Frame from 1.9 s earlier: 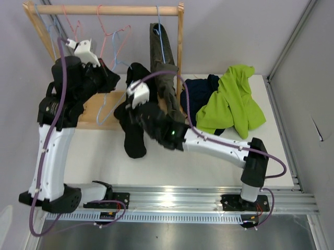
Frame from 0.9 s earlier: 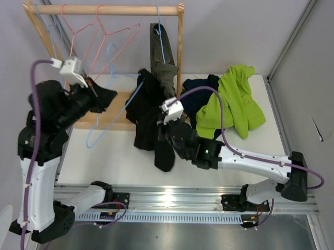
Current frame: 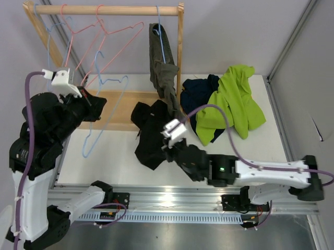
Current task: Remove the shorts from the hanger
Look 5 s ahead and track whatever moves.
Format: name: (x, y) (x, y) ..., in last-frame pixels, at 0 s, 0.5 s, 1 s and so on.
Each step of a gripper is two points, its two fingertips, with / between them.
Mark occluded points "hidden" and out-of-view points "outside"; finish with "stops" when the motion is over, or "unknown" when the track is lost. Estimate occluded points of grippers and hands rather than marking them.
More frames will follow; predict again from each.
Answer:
black shorts: (153, 132) (218, 119) (222, 73) (211, 88) stops
light blue hanger: (103, 105) (114, 88) (116, 81) (121, 60) (121, 47) (121, 47) (125, 48) (126, 49) (122, 49) (118, 48) (116, 47)
light blue hanger: (161, 46) (161, 46) (161, 46) (161, 46) (161, 46) (161, 46) (161, 46) (161, 45) (160, 44) (160, 42) (156, 41)
robot's left gripper: (106, 98)/(106, 98) (119, 81)/(119, 81) (118, 75)/(118, 75) (123, 54)/(123, 54) (121, 38)/(121, 38) (123, 43)/(123, 43) (122, 43)/(136, 41) (145, 45)/(158, 45) (162, 53)/(170, 52) (167, 49)/(167, 49) (162, 41)/(162, 41)
robot's right gripper: (161, 137)/(162, 137) (215, 57)/(215, 57) (240, 21)/(240, 21) (206, 107)/(221, 108) (197, 116)/(215, 117) (198, 124)/(217, 123) (204, 118)/(223, 119) (208, 119)/(228, 121) (212, 121)/(232, 123) (202, 123)/(222, 121) (148, 113)/(170, 103)

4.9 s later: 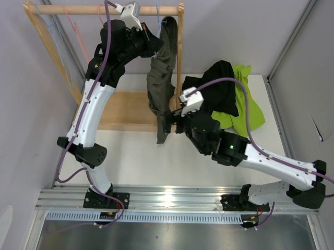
olive green shorts: (162, 77) (154, 79) (146, 92) (148, 105) (153, 117) (155, 126) (168, 154) (178, 184) (194, 142) (223, 80) (233, 87)
light blue hanger: (159, 41) (148, 41) (141, 46) (138, 55) (132, 71) (121, 84) (124, 66) (136, 51) (138, 47) (139, 46) (136, 50)
robot's left gripper: (164, 43)/(164, 43) (155, 41)/(155, 41) (145, 41)/(145, 41) (141, 43)/(141, 43) (138, 43)/(138, 43) (122, 77)/(122, 77) (128, 46)/(128, 46) (138, 39)/(138, 39) (133, 47)/(144, 46) (121, 53)/(141, 53) (115, 59)/(136, 59)
robot's right gripper: (161, 115)/(183, 106) (137, 112)/(157, 102) (140, 124)/(140, 124) (142, 150)/(143, 149) (145, 152)/(146, 152) (163, 93)/(164, 93) (172, 164)/(173, 163) (187, 167)/(188, 166) (195, 119)/(195, 119) (256, 5)/(257, 5) (226, 78)/(227, 78)

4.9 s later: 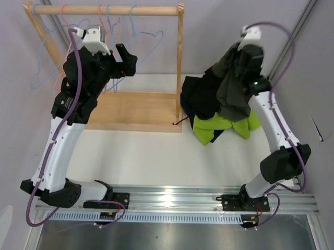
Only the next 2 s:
olive green shorts: (233, 85) (234, 93) (233, 97) stops
light blue hanger: (135, 50) (139, 51) (142, 50) stops
robot's left gripper: (114, 58)/(136, 57) (109, 62)/(132, 62) (91, 74)/(115, 73) (103, 118)/(123, 120) (99, 130)/(118, 130)
robot's right gripper: (237, 54)/(238, 54) (211, 91)/(228, 93) (237, 71)/(259, 76) (229, 123)/(246, 122) (226, 131)/(242, 130)

